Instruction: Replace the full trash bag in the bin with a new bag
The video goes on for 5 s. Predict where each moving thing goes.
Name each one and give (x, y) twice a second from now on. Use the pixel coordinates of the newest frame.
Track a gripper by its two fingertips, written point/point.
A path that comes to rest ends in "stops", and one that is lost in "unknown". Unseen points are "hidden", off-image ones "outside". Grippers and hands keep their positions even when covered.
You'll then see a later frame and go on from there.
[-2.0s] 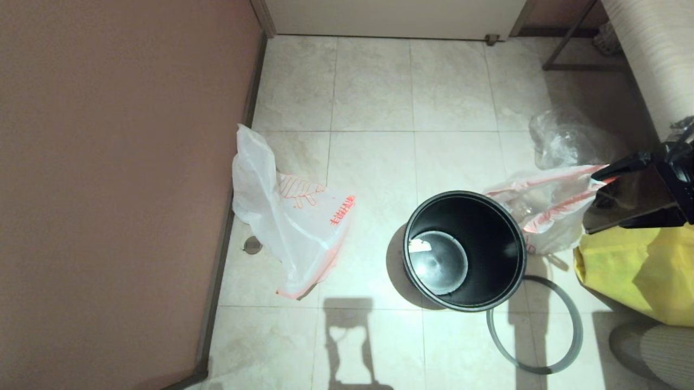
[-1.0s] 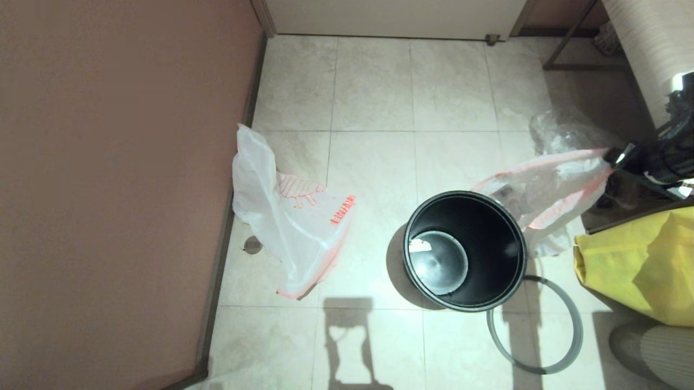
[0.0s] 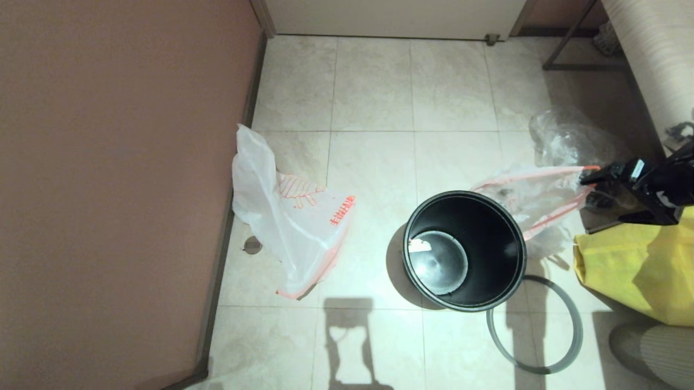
used white trash bag with red trim: (534, 205) (523, 207) (516, 209) (517, 209) (519, 205) (519, 203) (512, 208) (511, 208) (510, 209) stops
black trash bin: (464, 250) (464, 250) (464, 250) (464, 250) (464, 250) (464, 250) (464, 250) (463, 250) (461, 250) (455, 251) (429, 255)
robot's right gripper: (581, 182)/(622, 216) (617, 136)/(650, 183) (584, 155)/(599, 172) (535, 190)/(536, 191) (518, 214)/(519, 214) (541, 211)/(542, 212) (547, 235)/(566, 243) (517, 253)/(555, 267) (502, 254)/(538, 271) (499, 268)/(503, 269) (477, 263)/(481, 264)

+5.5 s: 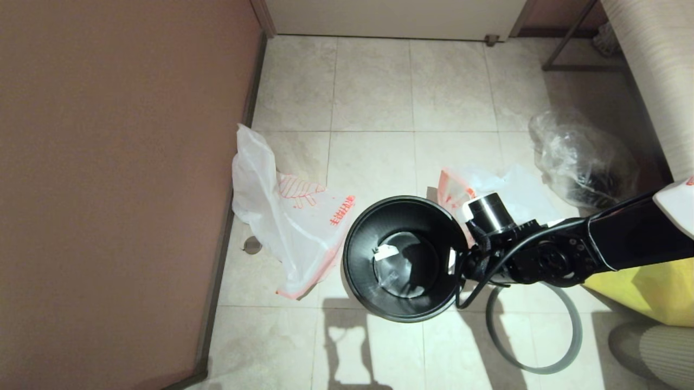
robot's right gripper: (458, 266)/(462, 267) (448, 268)/(462, 271) (454, 268)/(493, 276) (501, 284)/(535, 292) (562, 321)/(563, 322) (644, 361)/(646, 362) outside outside outside outside outside

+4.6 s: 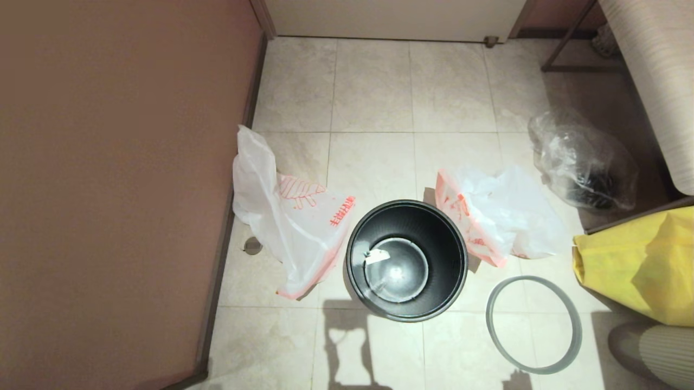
robot's left gripper: outside outside outside outside outside (139, 182)/(140, 183) (216, 176)/(217, 177) (215, 183)/(235, 184) (229, 196)/(266, 195) (244, 202)/(284, 197) (252, 202)/(275, 198)

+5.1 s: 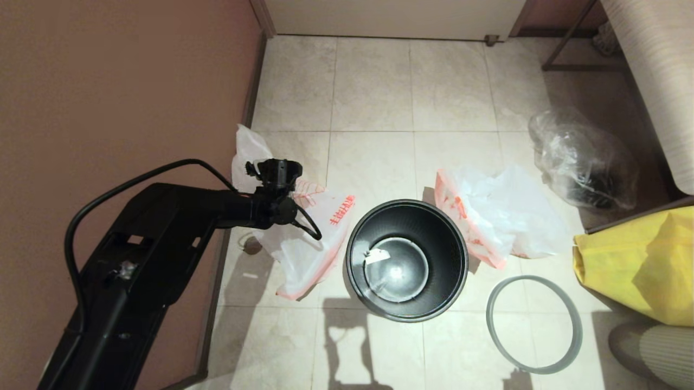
new white trash bag with red print: (290, 216) (275, 224) (261, 233) (210, 239) (171, 231) (211, 225) (344, 267) (362, 315) (336, 301) (391, 285) (372, 271)
robot's left gripper: (255, 202)/(275, 199) (264, 209)/(264, 209) (235, 220)/(236, 220) (155, 220)/(157, 220) (121, 204)/(122, 204) (169, 216)/(170, 216) (127, 304)/(127, 306) (249, 339)/(251, 340) (367, 277)/(369, 277) (410, 243)/(411, 243) (406, 232)/(406, 232)

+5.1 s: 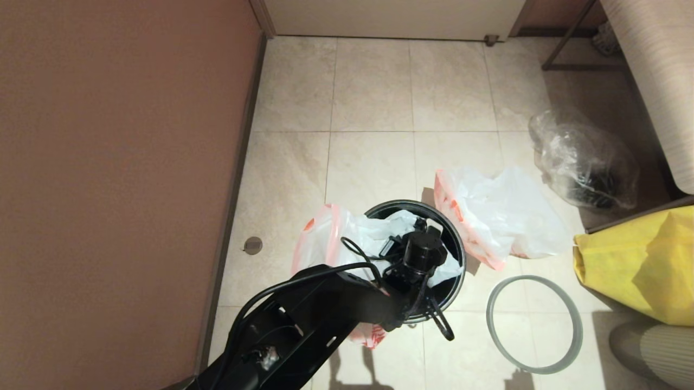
new white trash bag with red print: (365, 268) (361, 269) (364, 268) (372, 268) (372, 269) (373, 269) (373, 270) (372, 269) (376, 269) (386, 268) (398, 264)
robot's left gripper: (399, 238)/(400, 238) (384, 251)/(385, 251) (385, 238)/(397, 246) (388, 236)/(417, 255) (369, 246)/(398, 256) (343, 294)/(345, 294) (323, 310)/(359, 303) (331, 280)/(351, 278) (367, 250)/(368, 250) (434, 236)/(435, 236) (504, 237)/(506, 237)

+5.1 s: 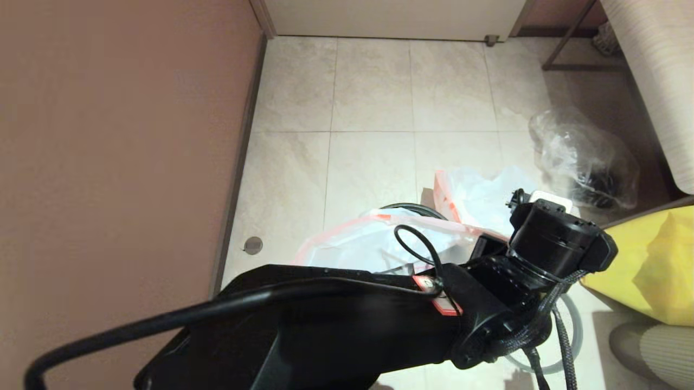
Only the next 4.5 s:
new white trash bag with red print: (401, 263) (390, 264) (383, 266) (389, 267) (389, 269) (384, 269) stops
robot's left gripper: (514, 244)/(515, 244) (491, 258)/(492, 259) (467, 257)/(468, 257) (495, 260)/(496, 260) (491, 256)/(518, 267) (476, 272)/(527, 302) (422, 276)/(462, 297) (303, 243)/(305, 244) (255, 220)/(256, 220) (255, 226)/(256, 226)

